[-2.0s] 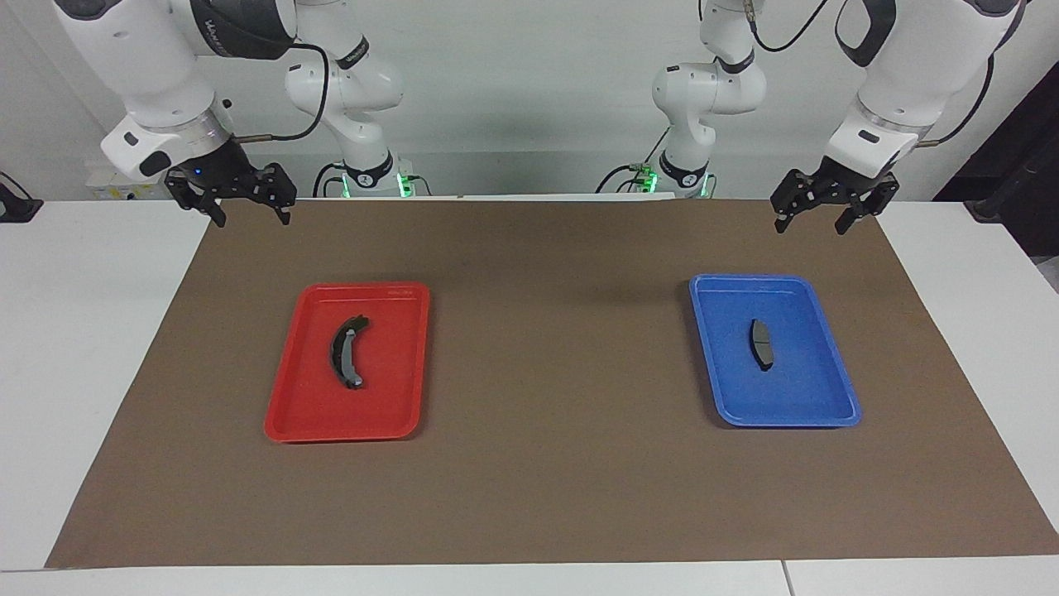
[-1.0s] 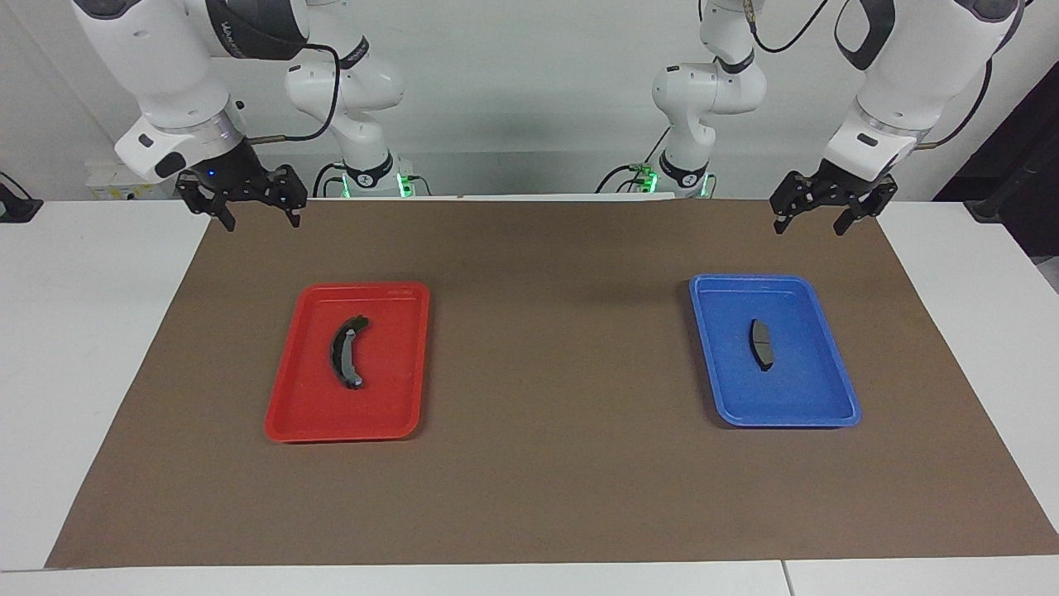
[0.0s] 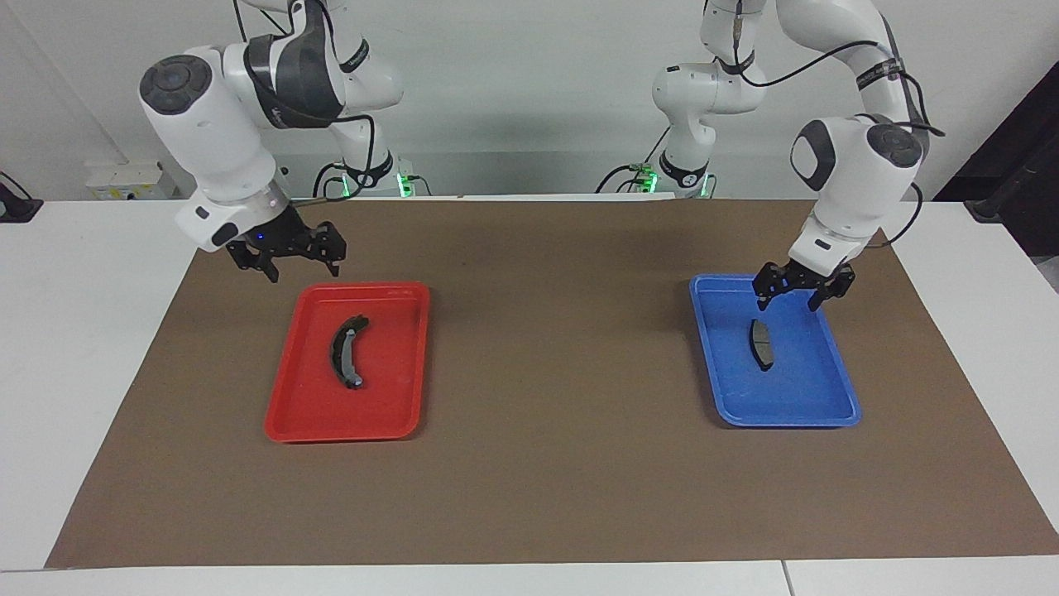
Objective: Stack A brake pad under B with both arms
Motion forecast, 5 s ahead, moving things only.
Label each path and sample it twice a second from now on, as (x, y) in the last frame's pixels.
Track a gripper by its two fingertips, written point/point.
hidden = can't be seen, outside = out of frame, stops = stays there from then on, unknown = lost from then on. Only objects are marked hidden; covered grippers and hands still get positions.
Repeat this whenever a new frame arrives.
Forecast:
small grey brake pad: (761, 344) (761, 344) (762, 345) (765, 345) (745, 339) (689, 324) (634, 319) (579, 326) (545, 336) (534, 344) (536, 346)
robot's left gripper: (765, 307)/(812, 307) (745, 334)/(788, 334) (739, 342)/(777, 342) (752, 342)/(770, 342) (770, 340)/(790, 340) (724, 324)/(745, 322) (598, 292)/(619, 289) (561, 315)/(581, 312) (530, 336)/(549, 334) (521, 343)/(540, 341) (523, 345)/(541, 343)
robot's right gripper: (277, 278)/(333, 273) (307, 319)/(358, 315) (320, 341)/(364, 337) (327, 352)/(363, 347) (330, 355)/(359, 349) (333, 356)/(358, 350) stops

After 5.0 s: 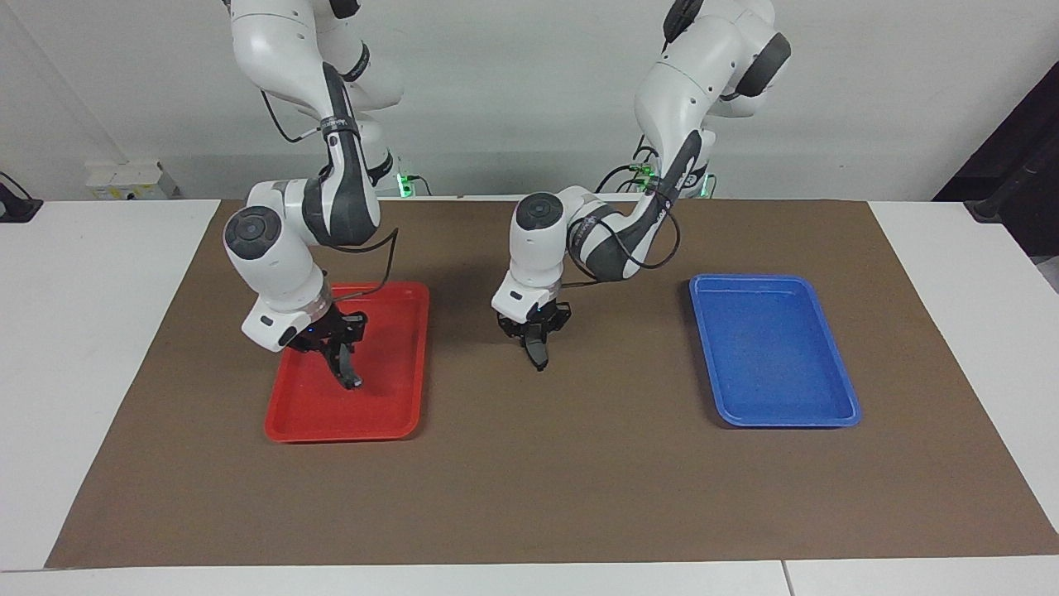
long curved brake shoe: (344, 353) (347, 351) (377, 347) (446, 340) (505, 335) (523, 337) (533, 336) stops
robot's left gripper: (524, 346)/(542, 343) (525, 358)/(561, 351) (561, 347)/(608, 334) (663, 289)/(718, 281) (783, 246)/(839, 244) (784, 219)/(841, 218) stops
robot's right gripper: (329, 355)/(351, 351) (329, 355)/(351, 351) (354, 348)/(377, 344) (432, 338)/(454, 334) (489, 336)/(510, 332) (503, 342)/(523, 338) (516, 341)/(535, 337) stops

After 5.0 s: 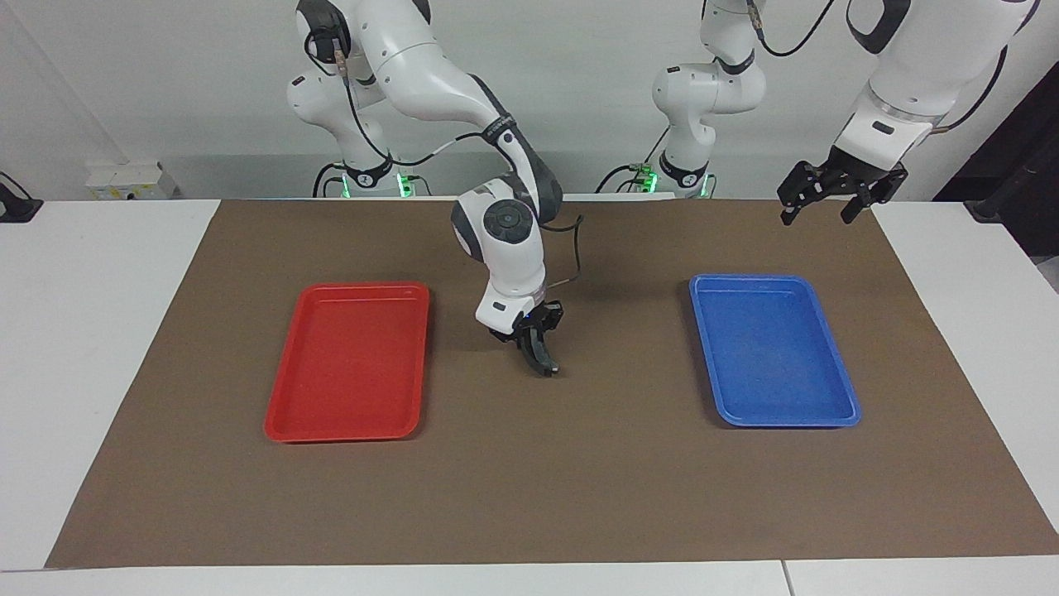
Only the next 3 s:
robot's right gripper: (520, 346)/(539, 341) (519, 345)/(538, 340) (515, 344)/(544, 337) (502, 337)/(547, 326) (385, 308)/(438, 307) (290, 250)/(346, 252) (239, 225)/(295, 228)

